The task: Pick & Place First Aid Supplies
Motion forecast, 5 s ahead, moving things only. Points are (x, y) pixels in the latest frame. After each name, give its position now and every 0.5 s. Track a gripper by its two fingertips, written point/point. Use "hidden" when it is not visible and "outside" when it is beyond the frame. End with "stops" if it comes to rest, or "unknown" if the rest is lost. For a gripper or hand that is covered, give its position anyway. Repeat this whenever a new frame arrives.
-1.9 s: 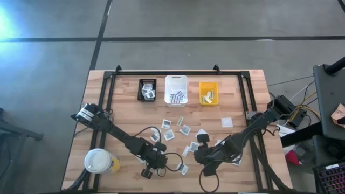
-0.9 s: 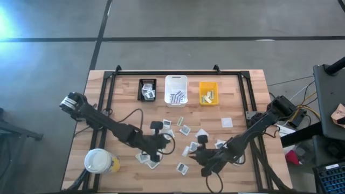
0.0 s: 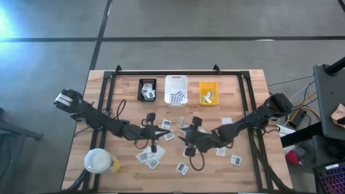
small pale yellow sachet: (172, 131) (172, 128) (172, 127) (170, 125) stops
robot's left gripper: (170, 131)/(170, 131) (171, 127)/(171, 127) (172, 125)/(172, 125) (171, 124)/(172, 125) (169, 122)/(170, 125) (165, 119)/(165, 124) stops
robot's right gripper: (178, 136)/(180, 130) (175, 132)/(176, 126) (175, 129)/(175, 129) (178, 128)/(178, 128) (179, 127)/(179, 127) (179, 127)/(180, 126) (183, 125)/(184, 122) stops

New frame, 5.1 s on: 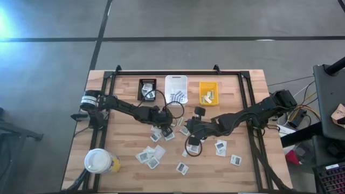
small pale yellow sachet: (170, 124) (170, 124) (170, 124) (170, 124) (170, 123) (171, 121) (174, 122) (177, 124) (179, 124) stops
robot's left gripper: (166, 120)/(168, 124) (166, 120)/(168, 124) (166, 121)/(168, 123) (167, 122)/(167, 122) (168, 120)/(168, 120) (170, 116)/(170, 116) (173, 118)/(173, 118) (175, 123)/(175, 123) (177, 123)/(177, 123) stops

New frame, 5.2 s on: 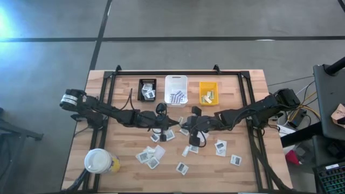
small pale yellow sachet: (180, 124) (180, 124) (180, 124) (185, 118) (192, 112) hidden hidden hidden hidden hidden hidden
robot's left gripper: (179, 123)/(179, 123) (179, 122)/(179, 122) (179, 122)/(179, 123) (178, 116)/(178, 123) (168, 113)/(169, 120) (161, 113)/(162, 120) (158, 114)/(159, 121) (158, 114)/(159, 121) (157, 114)/(158, 121) (155, 115)/(155, 121) (153, 122)/(153, 128)
robot's right gripper: (181, 127)/(181, 126) (183, 126)/(183, 126) (183, 125)/(183, 125) (186, 123)/(186, 123) (201, 104)/(201, 104) (208, 95)/(208, 95) (207, 101)/(207, 101) (208, 99)/(208, 99) stops

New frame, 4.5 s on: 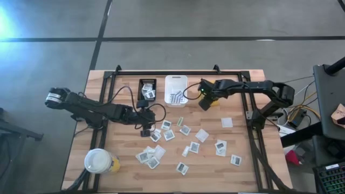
robot's left gripper: (155, 115)/(155, 121) (153, 122)/(153, 129) (149, 126)/(150, 132) (150, 131)/(152, 137) (150, 131)/(154, 136) (152, 131)/(155, 136) (152, 132)/(155, 135) (151, 131)/(154, 134) (149, 132)/(150, 133) (149, 133)/(149, 133) (151, 129)/(151, 129)
robot's right gripper: (207, 99)/(210, 97) (207, 101)/(209, 98) (211, 106)/(213, 104) (213, 116)/(216, 114) (214, 122)/(216, 120) stops

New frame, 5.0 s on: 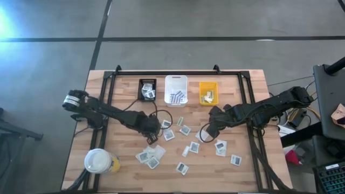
square wipe packet with dark label: (159, 133) hidden hidden hidden hidden hidden hidden hidden (148, 90) stops
robot's left gripper: (151, 129)/(151, 129) (152, 109)/(152, 109) (146, 92)/(146, 92) (145, 89)/(145, 89) (144, 88)/(144, 89) (143, 87)/(146, 89) (146, 85)/(150, 89) (155, 101)/(157, 105) (155, 126)/(156, 131) (149, 139)/(151, 144) (146, 139)/(148, 144)
robot's right gripper: (213, 123)/(214, 121) (213, 126)/(214, 124) (211, 129)/(212, 127) (210, 129)/(211, 127) (209, 129)/(210, 127) (210, 129)/(211, 128) (212, 136)/(213, 134) (213, 139)/(214, 138) (205, 144)/(206, 142) (197, 140)/(197, 138) (201, 134)/(201, 132)

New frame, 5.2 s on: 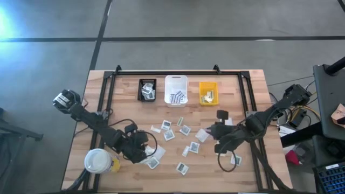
plain white square packet: (202, 135) (202, 135) (202, 135) (202, 135) (202, 135) (202, 135) (199, 135) (194, 136) (193, 136) stops
robot's left gripper: (146, 138)/(147, 144) (144, 136)/(146, 141) (146, 132)/(148, 137) (166, 129)/(167, 134) (179, 128)/(179, 134) (184, 127)/(184, 130) (184, 136)/(184, 136) (184, 137)/(184, 137) (190, 138)/(190, 138) (188, 134)/(188, 134) (186, 134)/(186, 134)
robot's right gripper: (207, 132)/(207, 130) (209, 145)/(209, 143) (205, 151)/(205, 149) (209, 143)/(209, 141) (211, 137)/(211, 136) (204, 139)/(205, 137) (201, 138)/(202, 137) (196, 138)/(196, 137) (195, 138)/(196, 137) (195, 138)/(196, 136) (200, 132)/(200, 130)

